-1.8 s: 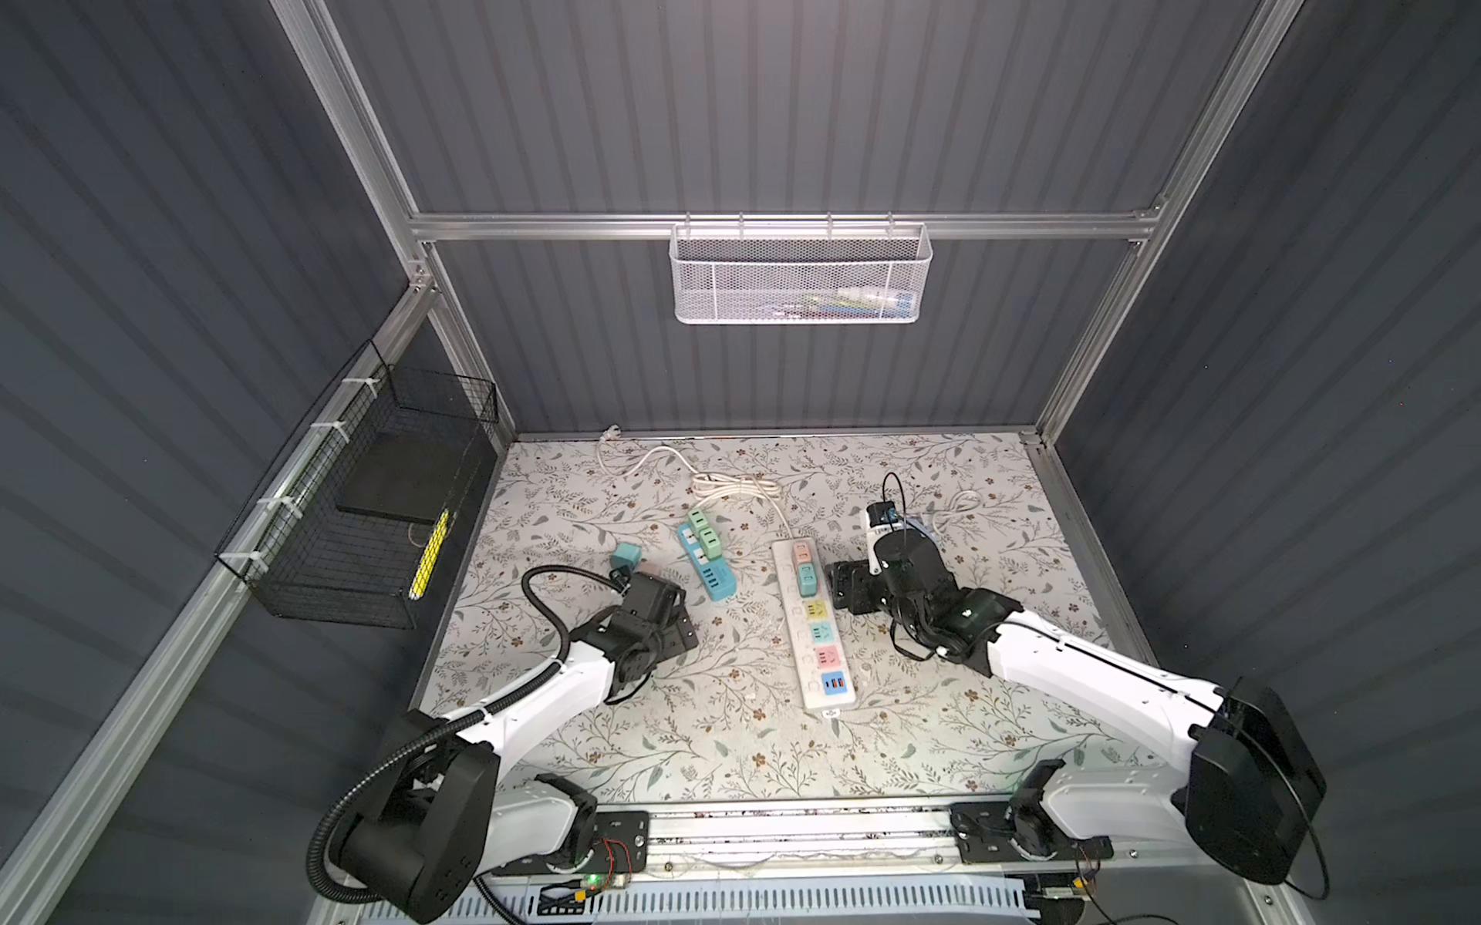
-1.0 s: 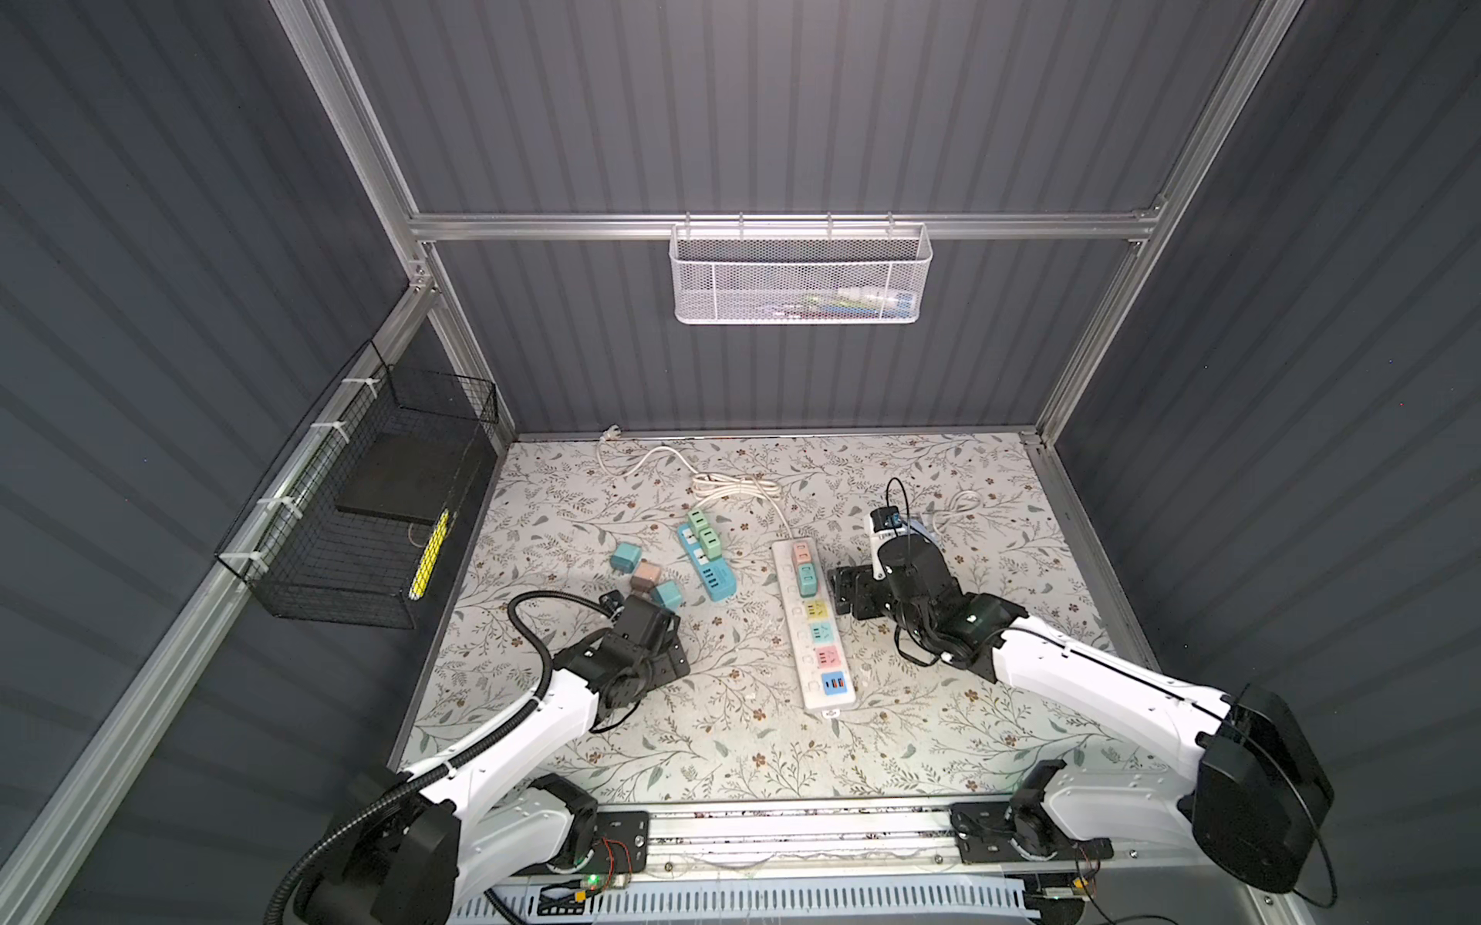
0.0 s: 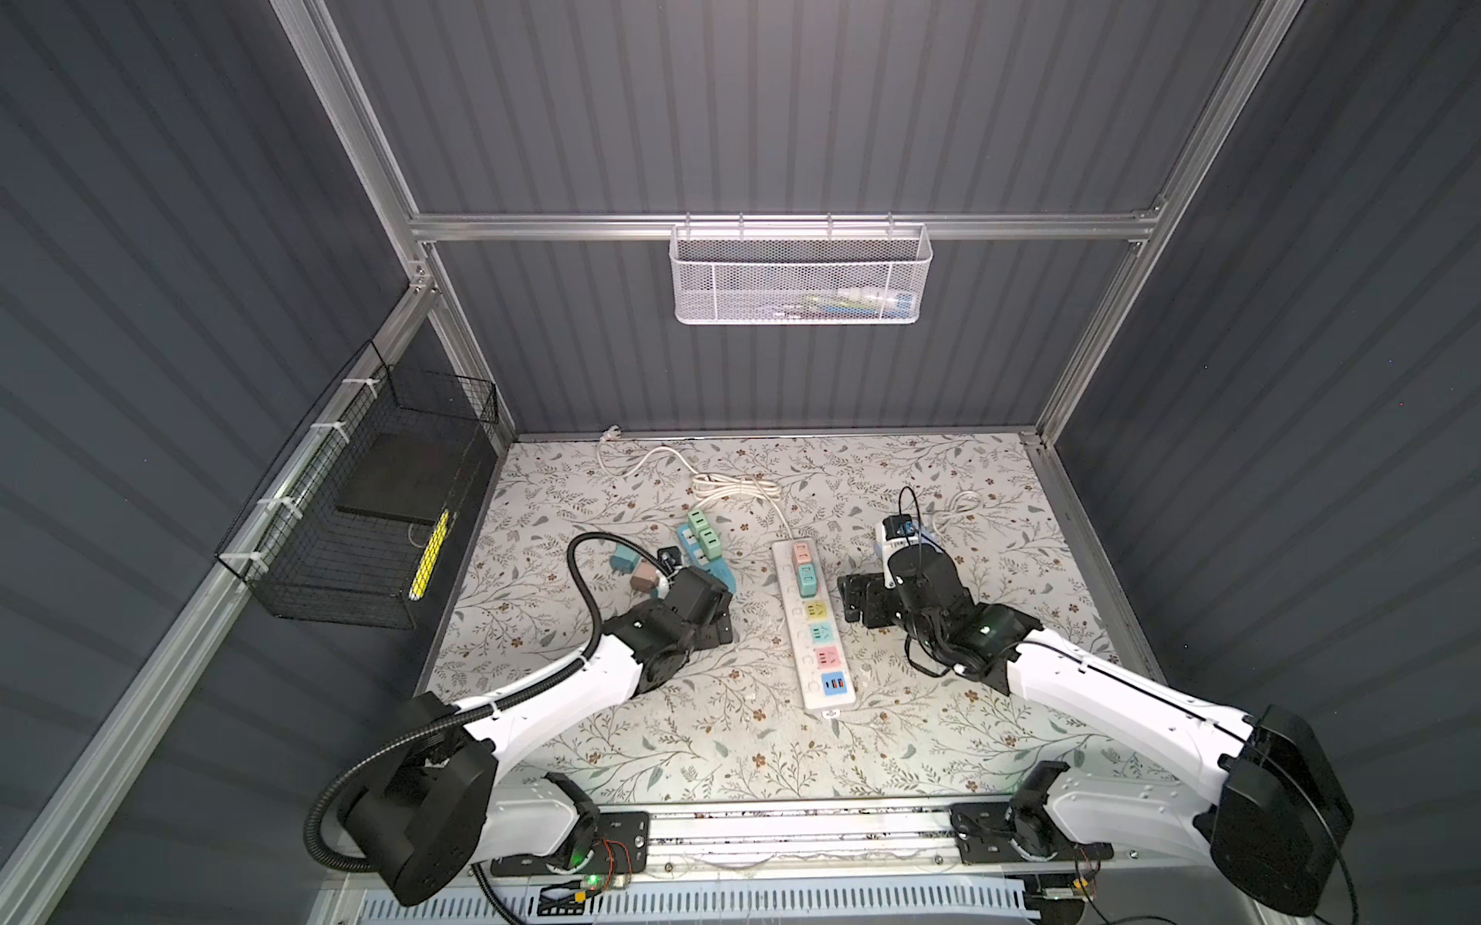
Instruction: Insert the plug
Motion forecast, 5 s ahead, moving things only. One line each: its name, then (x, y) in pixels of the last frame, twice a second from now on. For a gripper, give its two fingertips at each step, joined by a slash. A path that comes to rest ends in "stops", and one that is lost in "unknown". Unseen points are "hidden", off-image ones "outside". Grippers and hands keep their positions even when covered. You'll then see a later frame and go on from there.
left gripper: (731, 638)/(722, 615) (701, 657)/(697, 627) (701, 661)/(699, 631) (697, 664)/(697, 634) (685, 673)/(687, 641) (687, 668)/(690, 641) (757, 675)/(750, 647) (803, 634)/(789, 615) (805, 634)/(791, 615) (796, 631)/(754, 604) (748, 617)/(684, 616)
right gripper: (840, 578)/(845, 620) (833, 585)/(838, 624) (831, 585)/(838, 624) (828, 585)/(835, 624) (826, 585)/(833, 624) (826, 585)/(833, 624) (828, 590)/(840, 627) (805, 601)/(822, 634) (801, 604)/(810, 631) (791, 601)/(803, 622) (810, 592)/(820, 615)

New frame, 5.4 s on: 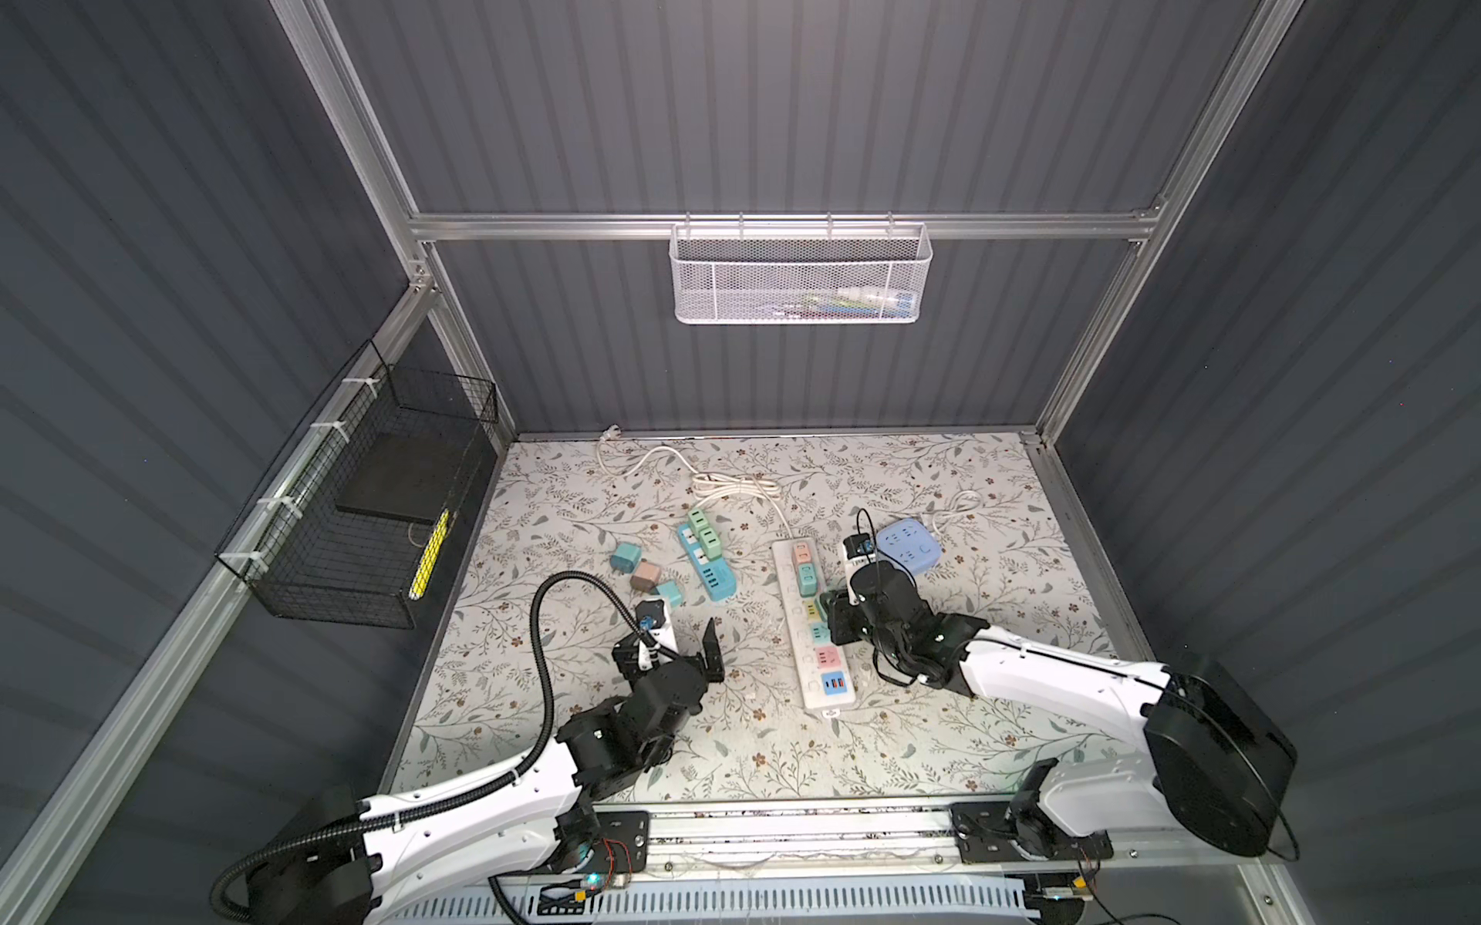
left gripper: (713, 617)/(641, 629) (713, 617)/(641, 629) (713, 617)/(641, 629) (712, 615)/(638, 629) (710, 613)/(636, 627) (710, 613)/(634, 627) (705, 614)/(631, 629) (701, 610)/(625, 627) (703, 599)/(627, 615) (692, 576)/(618, 590) (692, 576)/(664, 578)
right gripper: (822, 594)/(828, 617) (812, 594)/(819, 620) (812, 597)/(817, 622) (809, 597)/(814, 622) (806, 597)/(811, 623) (800, 599)/(807, 624) (799, 593)/(806, 621) (803, 562)/(808, 604) (815, 585)/(819, 624) (812, 557)/(817, 599) (838, 578)/(842, 617)

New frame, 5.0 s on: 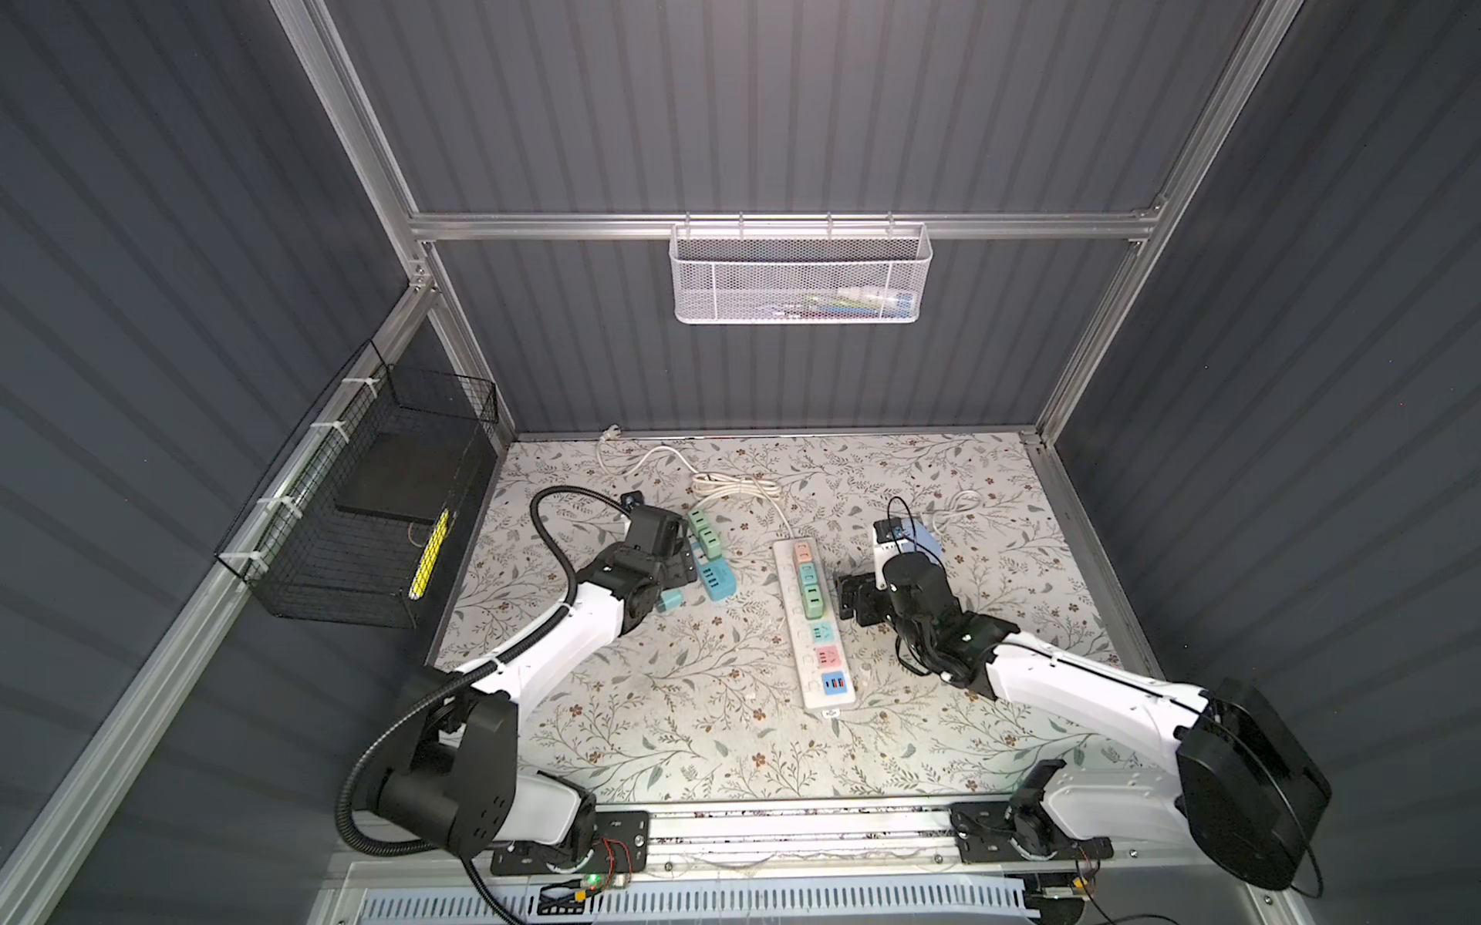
teal plug: (669, 594) (669, 594) (671, 604) hidden hidden hidden hidden (808, 597) (824, 605) stops
left gripper: (692, 576)/(664, 578) (685, 578)/(657, 587) (685, 595)/(659, 605) (694, 612)/(670, 616) (706, 627)/(684, 625) (715, 636)/(697, 626) (722, 639)/(710, 621) (769, 626)/(758, 605) (829, 616)/(816, 598) (836, 618)/(818, 596) (830, 620)/(803, 590)
right gripper: (838, 578)/(842, 617) (840, 564)/(845, 606) (840, 564)/(845, 606) (840, 564)/(845, 606) (840, 564)/(845, 606) (839, 565)/(844, 607) (838, 566)/(843, 608) (848, 565)/(855, 608) (857, 580)/(872, 620) (840, 592)/(859, 624) (828, 592)/(842, 618)

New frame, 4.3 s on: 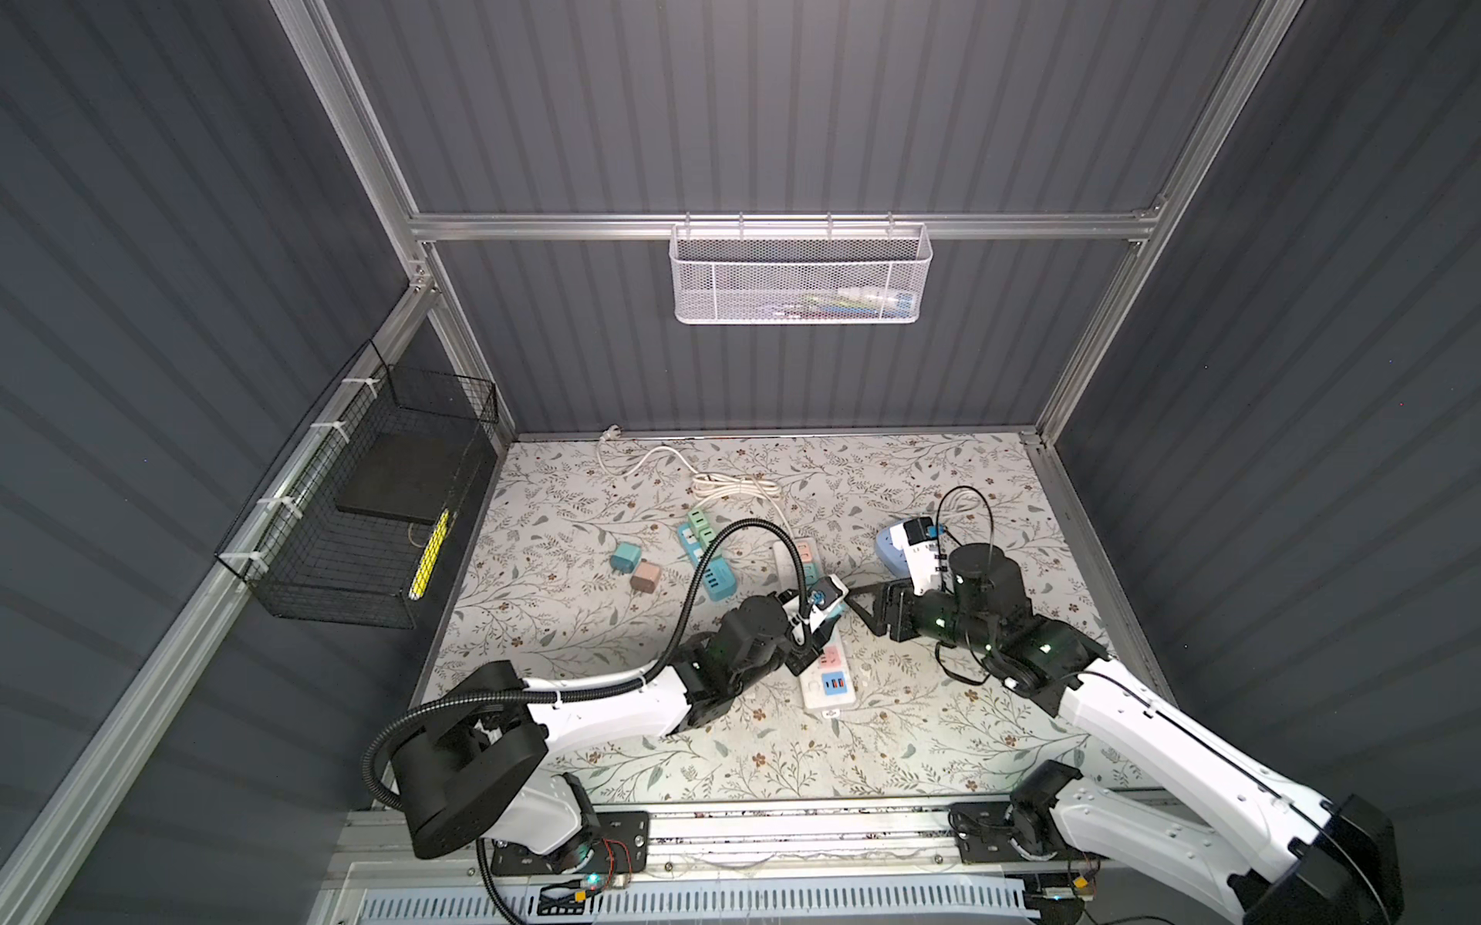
left gripper: (838, 617)/(824, 599) (832, 620)/(809, 593) (827, 622)/(794, 586) (762, 620)/(713, 608) (698, 617)/(633, 632) (699, 619)/(635, 634) (700, 618)/(634, 634) (693, 620)/(625, 637) (681, 624)/(610, 645) (668, 625)/(596, 651) (663, 620)/(591, 647)
right gripper: (845, 592)/(865, 627) (833, 592)/(849, 620) (821, 592)/(832, 614) (825, 597)/(833, 617) (831, 604)/(838, 626) (824, 613)/(831, 638) (818, 615)/(825, 641) (812, 617)/(819, 643) stops

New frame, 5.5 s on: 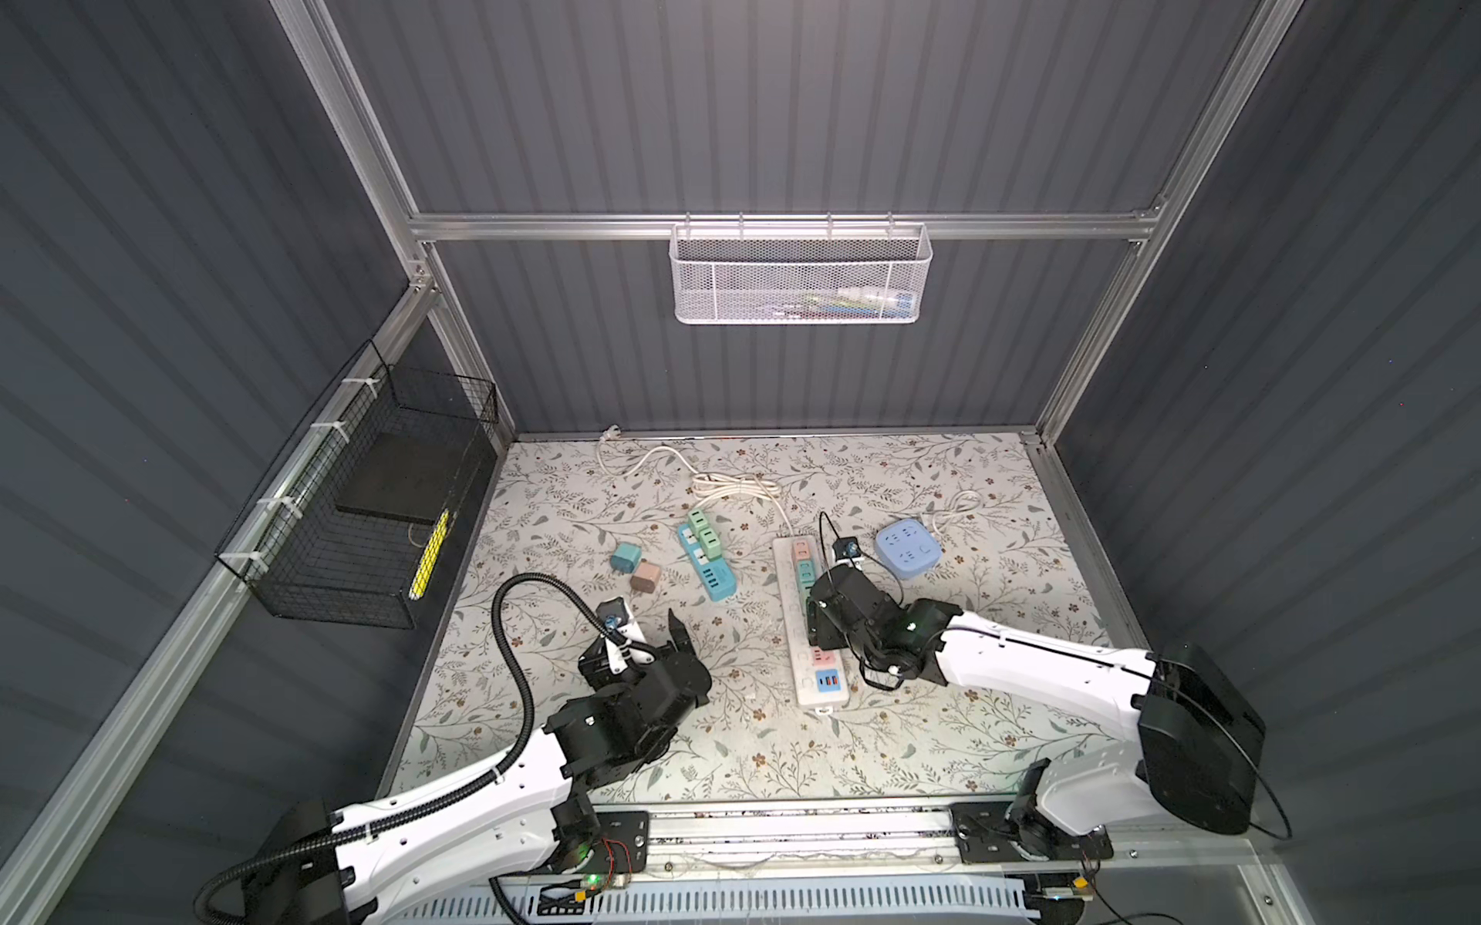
pink plug: (646, 576) (646, 576) hidden hidden hidden hidden hidden hidden (788, 612) (800, 609) (806, 604)
left gripper: (671, 608)/(599, 634) (680, 578)/(609, 604) (679, 578)/(628, 592) (678, 578)/(647, 580) (678, 587)/(652, 583) (678, 590)/(653, 585) (694, 612)/(672, 603) (730, 640)/(714, 623) (797, 626)/(781, 605) (808, 623)/(792, 602) (814, 620)/(789, 596)
right gripper: (810, 604)/(815, 643) (822, 610)/(826, 652) (834, 613)/(841, 655) (847, 615)/(856, 658) (848, 617)/(857, 660) (846, 617)/(855, 661) (847, 613)/(857, 657) (846, 604)/(860, 647) (825, 594)/(847, 629) (808, 596)/(824, 623) (803, 592)/(815, 616)

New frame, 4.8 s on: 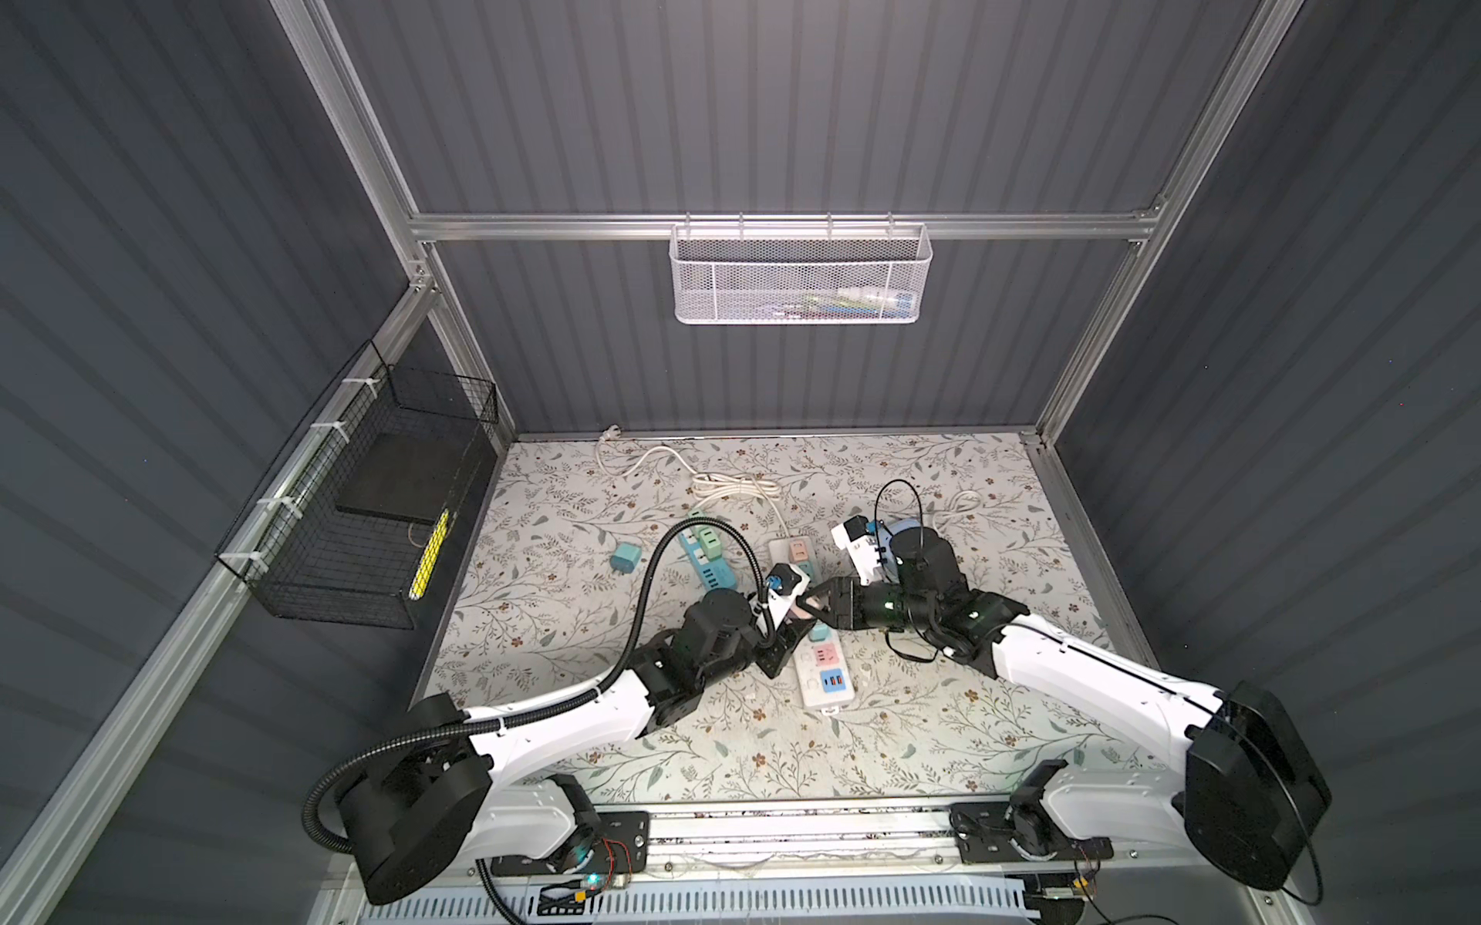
pink plug: (805, 608) (808, 599) (856, 622) (837, 649) (826, 654) hidden hidden hidden hidden (819, 650) hidden
left gripper: (812, 622)/(796, 601) (817, 617)/(778, 587) (727, 599)/(655, 604) (709, 599)/(641, 609) (705, 598)/(638, 610) (702, 597)/(633, 610) (695, 597)/(625, 611) (687, 597)/(616, 615) (694, 593)/(622, 610) stops
right gripper: (803, 594)/(815, 617) (803, 590)/(815, 613) (845, 610)/(859, 636) (835, 639)/(843, 665) (822, 645)/(829, 673) (815, 646)/(822, 673) (804, 650)/(811, 676) (801, 650)/(808, 680) (815, 645)/(820, 680) (820, 648)/(825, 687) (791, 682)/(798, 721)

